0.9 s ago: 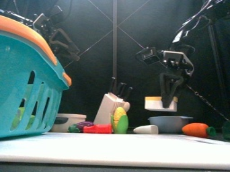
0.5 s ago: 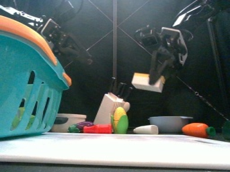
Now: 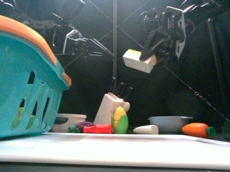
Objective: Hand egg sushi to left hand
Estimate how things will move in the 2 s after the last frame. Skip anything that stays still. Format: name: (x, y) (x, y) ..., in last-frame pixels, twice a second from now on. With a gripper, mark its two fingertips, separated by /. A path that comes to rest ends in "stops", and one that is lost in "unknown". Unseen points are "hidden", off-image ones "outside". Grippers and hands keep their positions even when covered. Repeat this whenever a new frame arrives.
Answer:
left gripper: (104, 55)/(114, 56) (127, 59)/(130, 54) (131, 60)/(134, 54) (135, 62)/(137, 55) (136, 63)/(137, 55)
right gripper: (141, 60)/(144, 65) (142, 61)/(145, 67) (142, 60)/(145, 66) (142, 59)/(144, 66) (142, 59)/(144, 70)

